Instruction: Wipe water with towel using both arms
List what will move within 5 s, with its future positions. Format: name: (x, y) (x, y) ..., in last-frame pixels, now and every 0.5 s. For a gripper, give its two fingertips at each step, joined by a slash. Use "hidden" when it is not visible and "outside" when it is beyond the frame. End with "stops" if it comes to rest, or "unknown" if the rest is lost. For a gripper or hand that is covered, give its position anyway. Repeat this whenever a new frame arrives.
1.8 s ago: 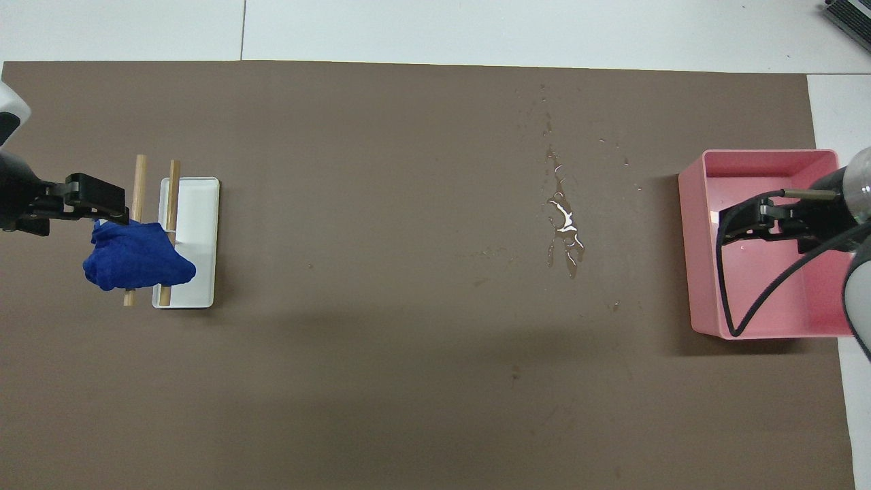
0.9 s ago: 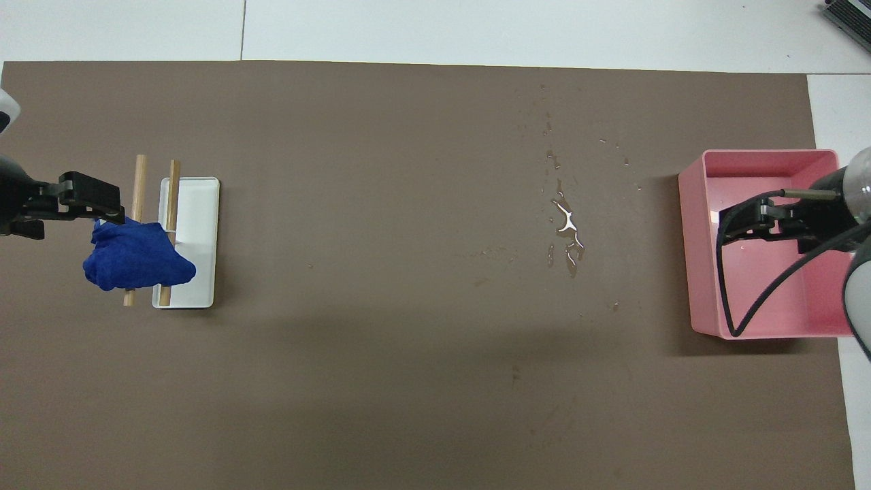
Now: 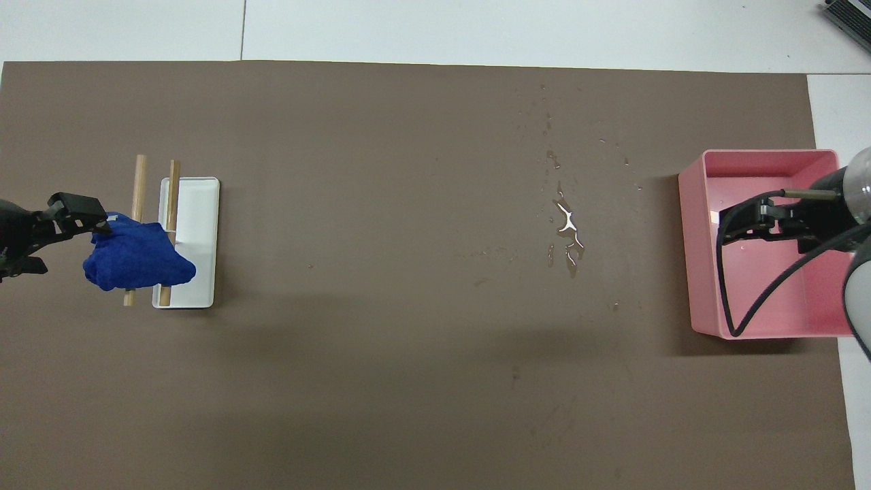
blue towel: (136, 255) (136, 255) (137, 255) (140, 256) (146, 254) (175, 252) (230, 252) (326, 248) (404, 233) (465, 257) (472, 252)
robot's left gripper: (98, 226)/(37, 263) (123, 240)/(67, 275) (135, 223)/(84, 256) (151, 224)/(106, 252) (136, 233)/(119, 243) (132, 230)/(119, 240) (210, 232)/(201, 245) (301, 234)/(297, 250) (372, 219)/(374, 238) (446, 247)/(448, 266) (453, 243)/(454, 262)
robot's right gripper: (799, 245)/(723, 238) (799, 245)/(723, 238) (799, 245)/(723, 238) (799, 245)/(723, 238) (799, 245)/(723, 238) (799, 245)/(724, 238) (786, 242)/(717, 234) (662, 261)/(606, 219) (534, 254)/(505, 190) (490, 256)/(469, 188) (484, 245)/(470, 200)

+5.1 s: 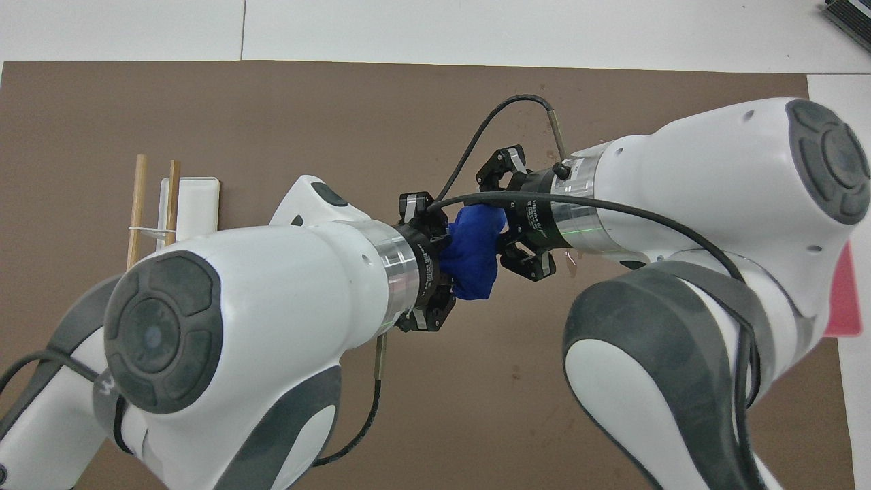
blue towel: (472, 250) (472, 247) (479, 220) (532, 159) (559, 115) (572, 104) (558, 137) (557, 159) (560, 203) (567, 265) (581, 295)
robot's left gripper: (453, 240)/(454, 259) (452, 234)/(454, 253) (416, 210)/(415, 276) (280, 200)/(249, 264) (166, 211)/(110, 257) (110, 217)/(38, 247) (94, 231)/(18, 248) (99, 228)/(21, 244) (106, 225)/(29, 240) (111, 225)/(36, 239) (125, 224)/(52, 239)
robot's right gripper: (482, 241)/(471, 204) (481, 226)/(477, 212) (497, 199)/(494, 185) (560, 136)/(558, 123) (574, 94)/(571, 84) (586, 81)/(582, 74) (571, 125)/(567, 119) (569, 156)/(564, 149) (576, 202)/(570, 196) (583, 267)/(576, 262) (596, 290)/(589, 285)

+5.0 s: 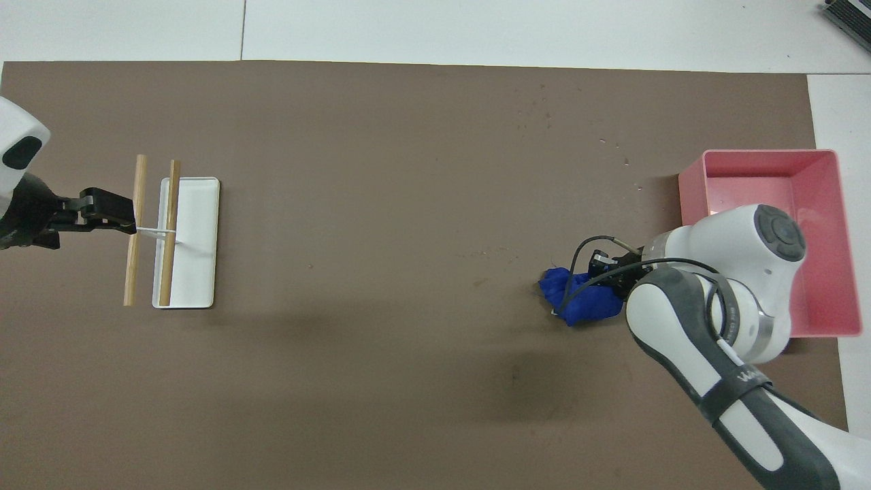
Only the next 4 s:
blue towel: (581, 295) (663, 276) (775, 275) (790, 279) (771, 285) (754, 290) stops
robot's right gripper: (596, 290)/(589, 285) (681, 260)/(673, 253) (800, 256)/(790, 251) (805, 260)/(795, 256) (805, 268)/(768, 256) (832, 231)/(766, 222) (810, 224)/(733, 216) (814, 236)/(737, 227) (812, 240)/(736, 231)

